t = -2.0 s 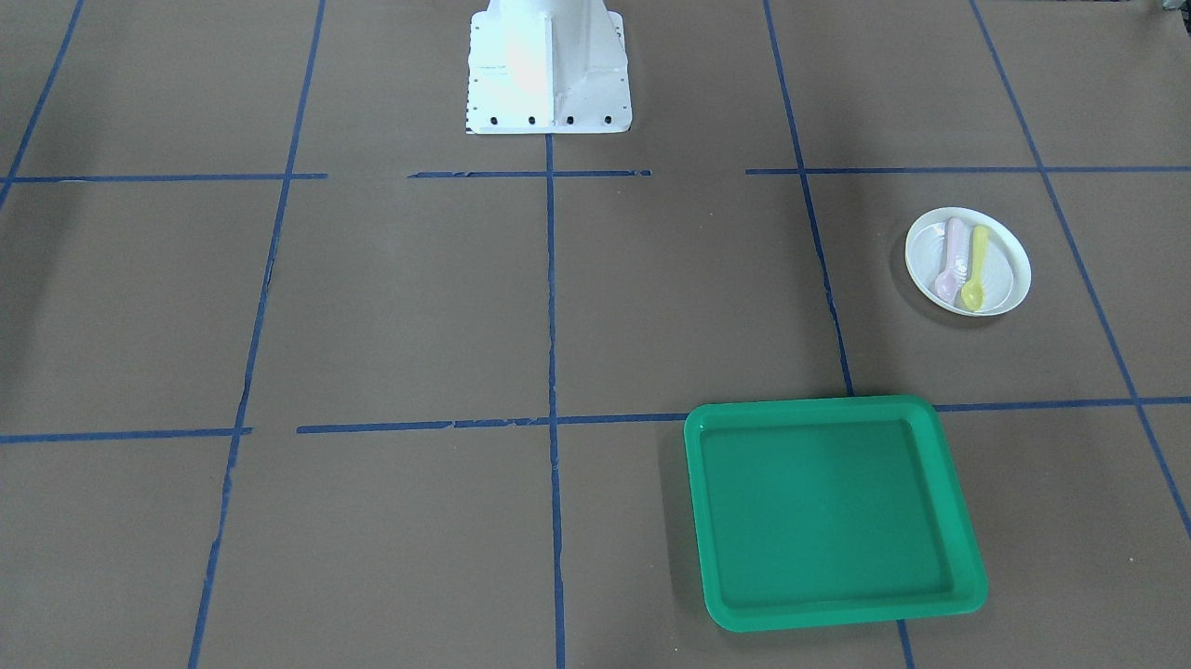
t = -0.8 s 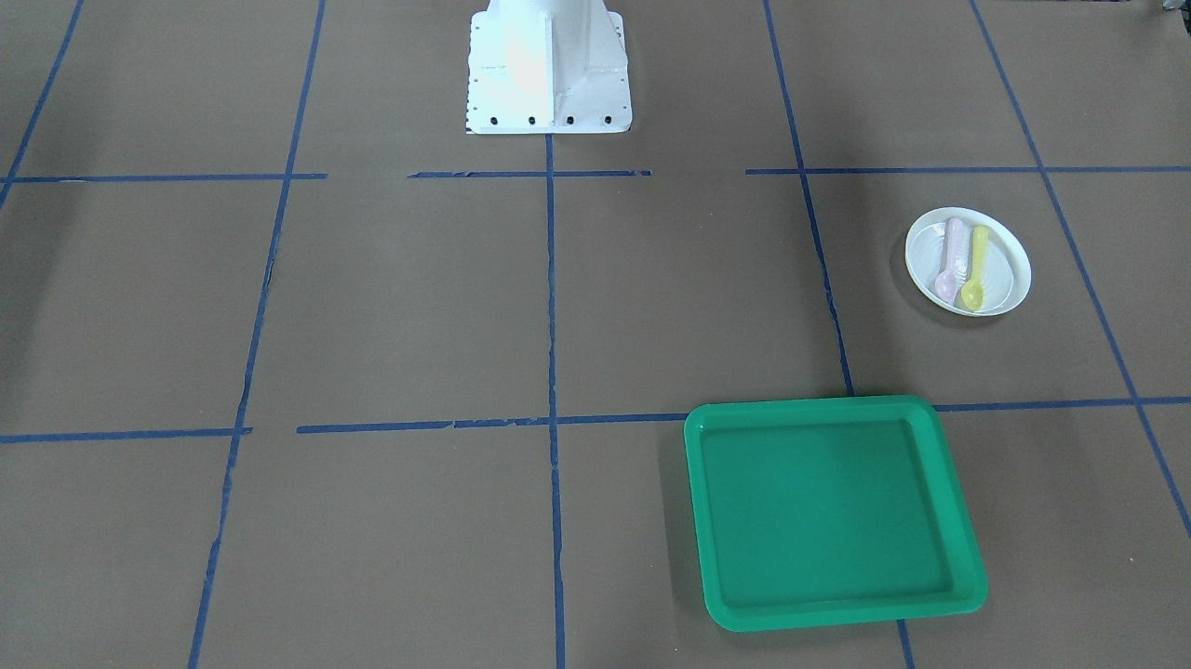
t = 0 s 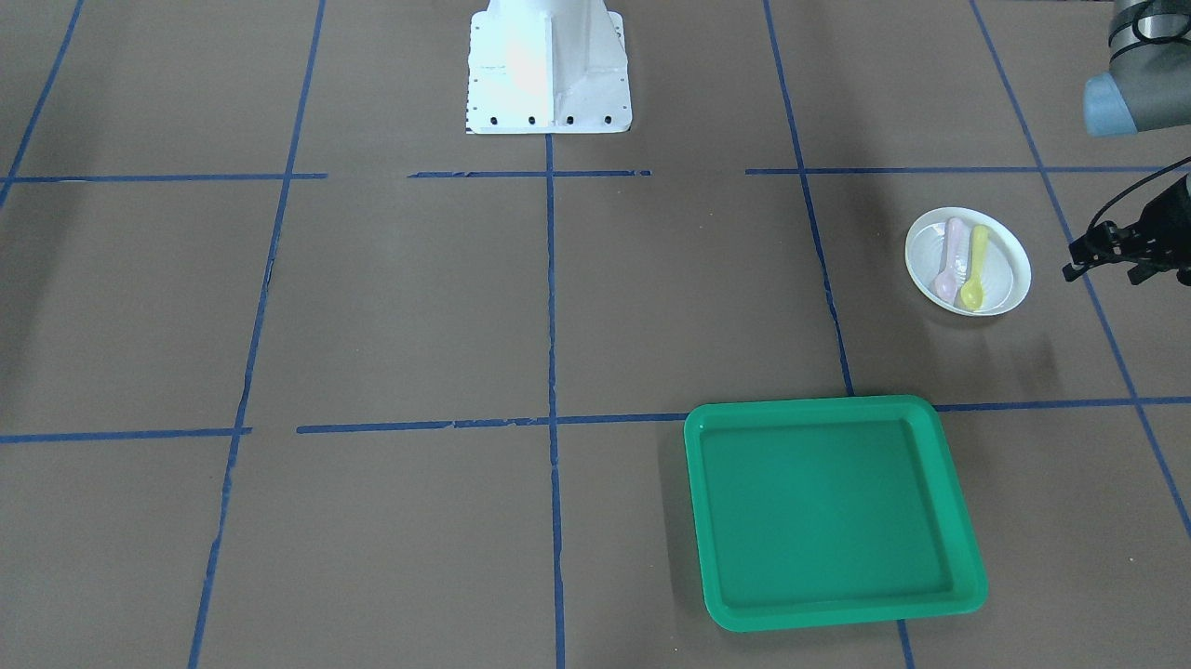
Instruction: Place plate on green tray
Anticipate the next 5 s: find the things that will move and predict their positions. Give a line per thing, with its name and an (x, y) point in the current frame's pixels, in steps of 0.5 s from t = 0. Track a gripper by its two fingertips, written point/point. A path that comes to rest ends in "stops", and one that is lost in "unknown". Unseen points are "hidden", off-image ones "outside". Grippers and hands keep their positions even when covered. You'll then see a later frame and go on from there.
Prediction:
white round plate: (968, 262) (968, 262) (968, 262) (968, 262) (968, 262) (968, 262) (947, 261) (926, 260) (900, 303) (872, 361) (866, 426)
yellow plastic spoon: (975, 269) (975, 269) (975, 269) (975, 269) (975, 269) (975, 269) (955, 269) (934, 268) (908, 309) (882, 365) (877, 428)
pink plastic spoon: (951, 262) (951, 262) (951, 262) (951, 262) (951, 262) (951, 262) (929, 264) (906, 265) (878, 310) (850, 371) (846, 437)
robot's left gripper: (1130, 278)/(1069, 275) (1100, 284)/(1042, 280) (1072, 280)/(1021, 276) (1061, 279)/(1019, 275) (1045, 275)/(1008, 270) (1028, 273)/(1014, 272) (1019, 272)/(1017, 272) (988, 262)/(987, 262) (957, 278)/(955, 278) (934, 342)/(933, 342) (928, 402)/(926, 403)

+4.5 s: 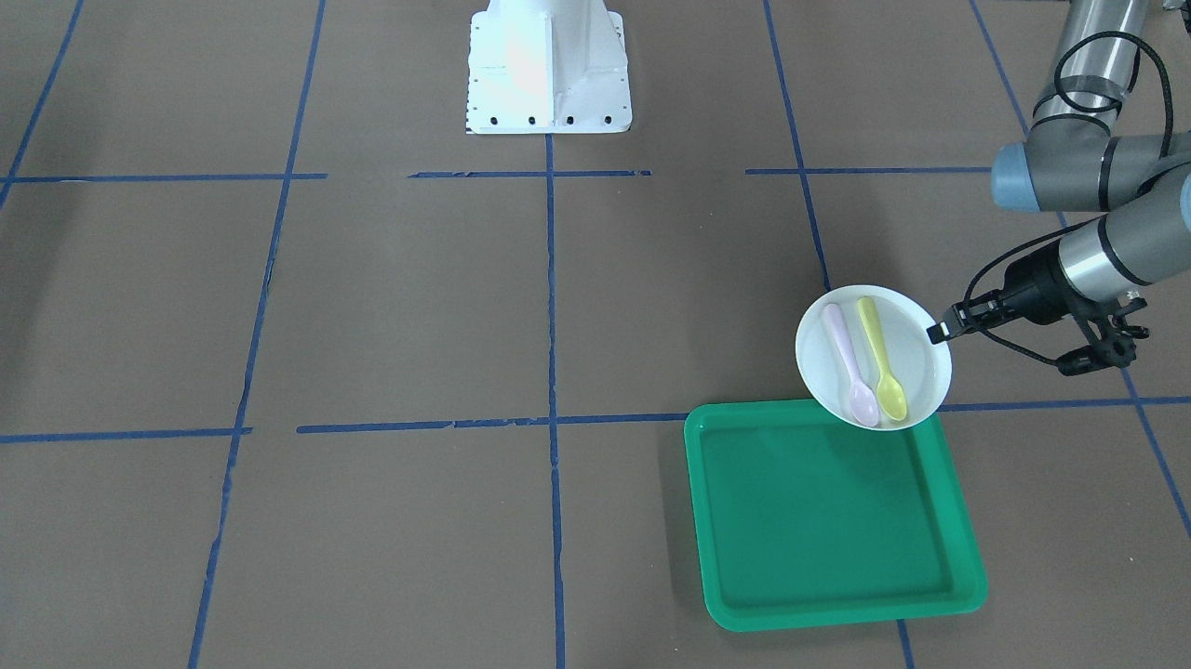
white round plate: (873, 357) (867, 421) (861, 486) (840, 515) (817, 511) stops
yellow plastic spoon: (882, 361) (877, 423) (872, 486) (850, 515) (826, 511) stops
pink plastic spoon: (850, 366) (846, 433) (842, 499) (821, 528) (798, 522) stops
robot's left gripper: (934, 337)/(933, 337) (928, 398)/(927, 399) (923, 459)/(922, 460) (889, 473)/(888, 474) (887, 469)/(877, 474) (962, 450)/(931, 468) (1030, 388)/(992, 392) (1164, 337)/(1116, 333) outside outside outside

